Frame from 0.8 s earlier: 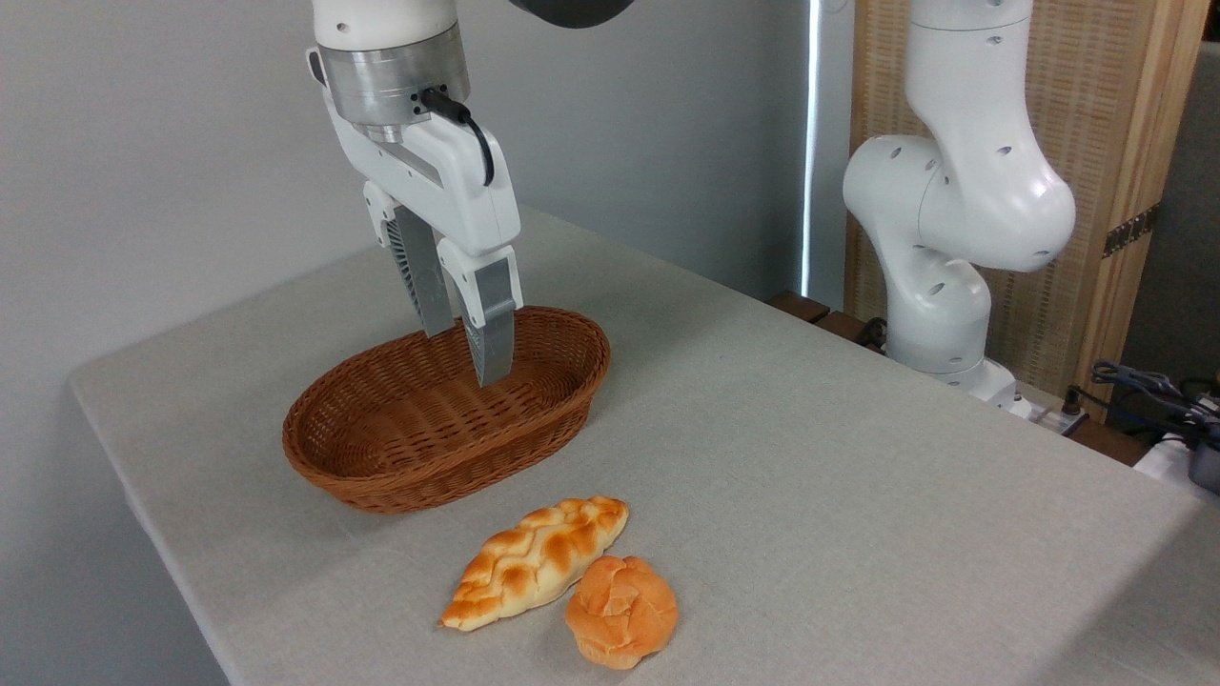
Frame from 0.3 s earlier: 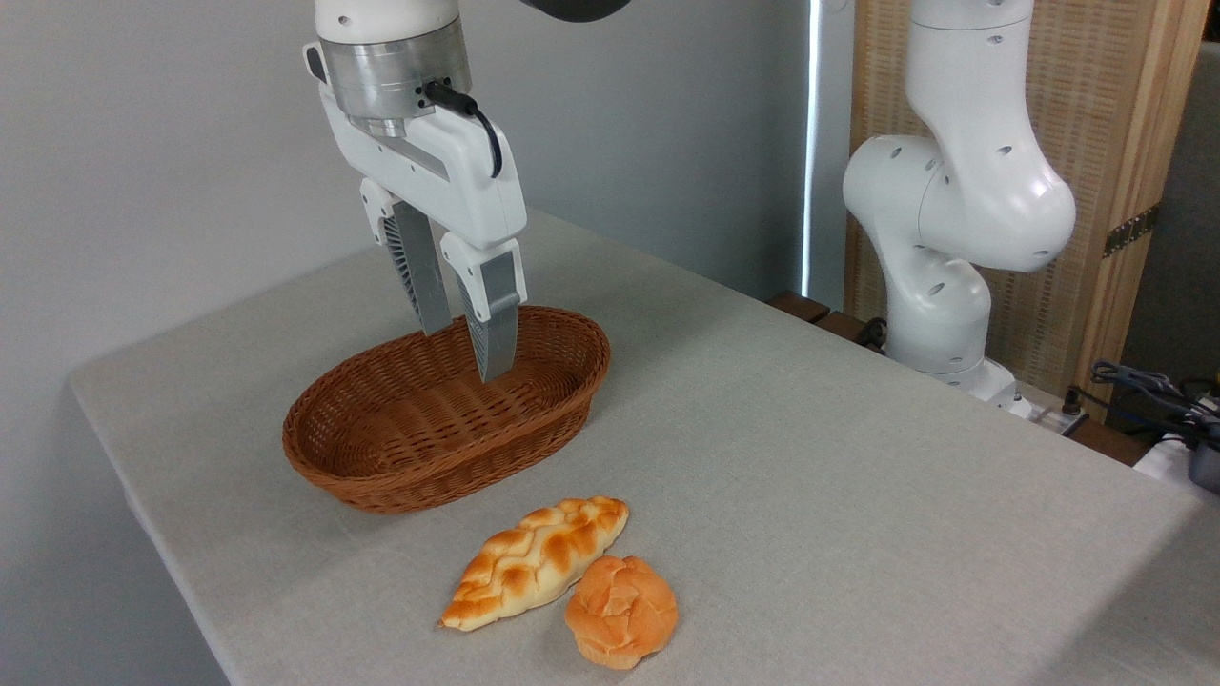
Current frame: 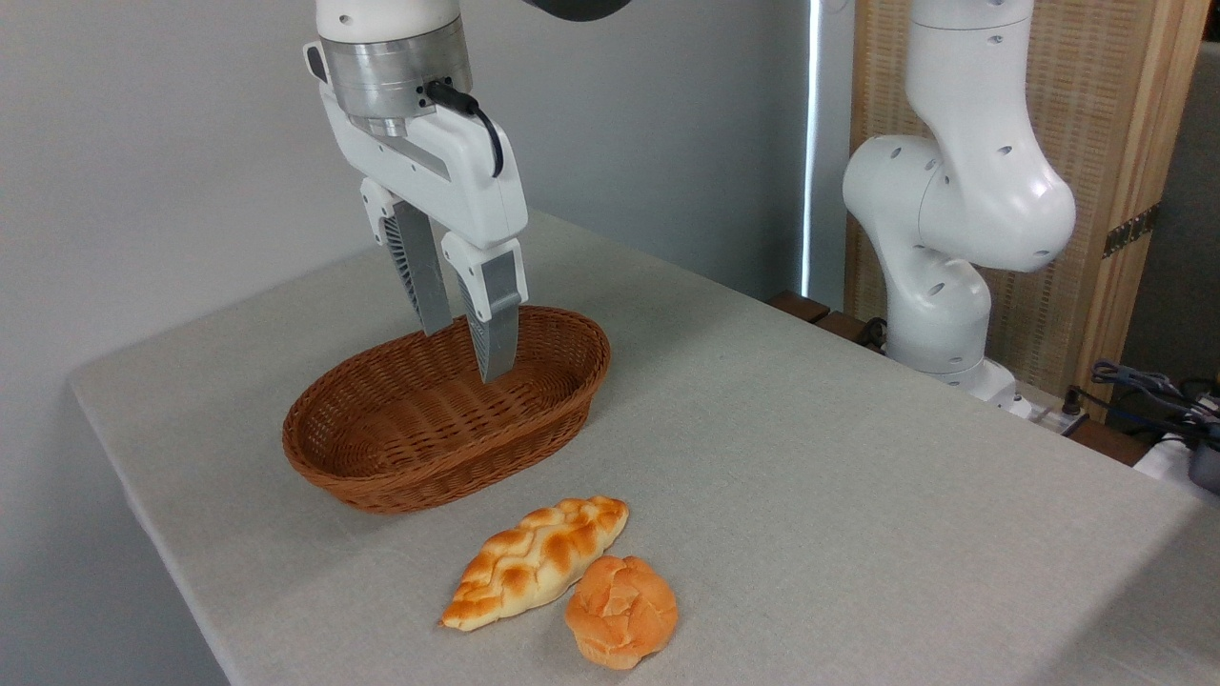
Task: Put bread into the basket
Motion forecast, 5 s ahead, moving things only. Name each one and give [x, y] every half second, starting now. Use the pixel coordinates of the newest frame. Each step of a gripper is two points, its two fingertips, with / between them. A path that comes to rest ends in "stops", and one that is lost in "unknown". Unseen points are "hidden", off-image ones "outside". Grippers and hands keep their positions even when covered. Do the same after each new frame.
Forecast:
long braided bread: [534, 562] [534, 562] [534, 562] [534, 562] [534, 562] [534, 562] [523, 562] [492, 513] [423, 377] [400, 370] [431, 412]
robot gripper: [437, 330]/[498, 379] [433, 354]/[494, 404] [480, 419]/[543, 471] [526, 484]/[593, 537] [534, 510]/[594, 559] [532, 526]/[584, 570] [523, 528]/[569, 566] [494, 474]/[539, 512] [427, 343]/[463, 379] [408, 345]/[433, 379] [412, 351]/[438, 391]

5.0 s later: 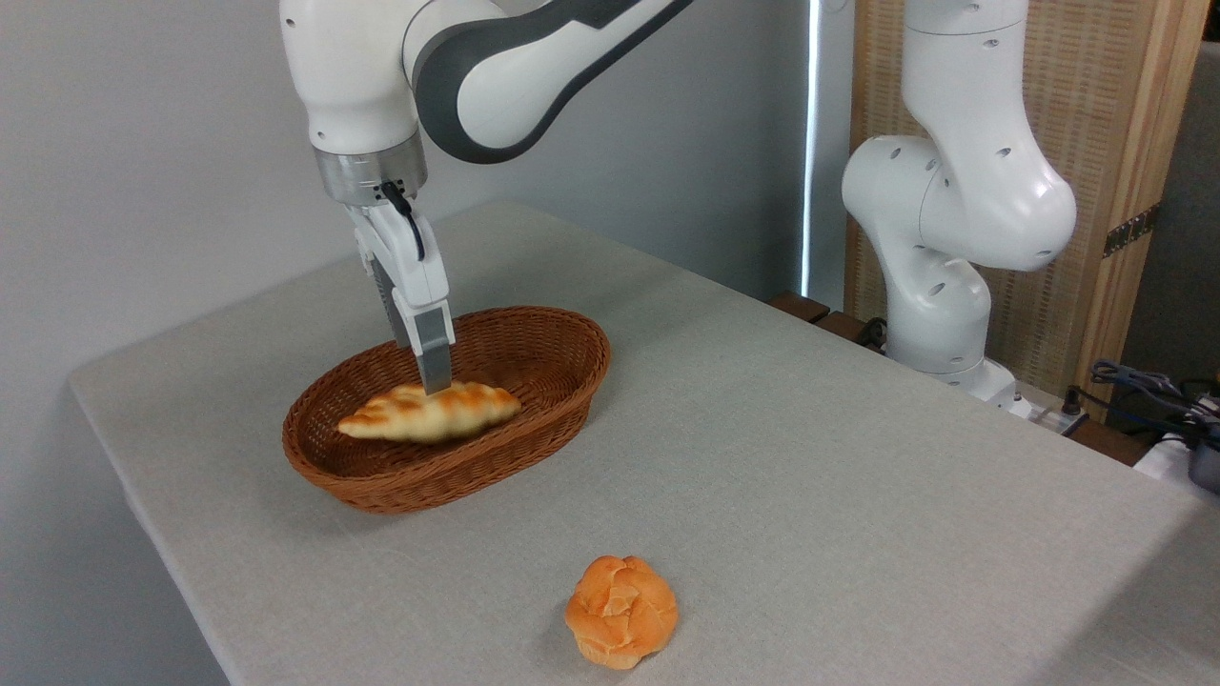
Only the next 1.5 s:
robot gripper: [412, 351]/[438, 391] [408, 341]/[446, 385] [425, 309]/[494, 356] [429, 299]/[490, 343]

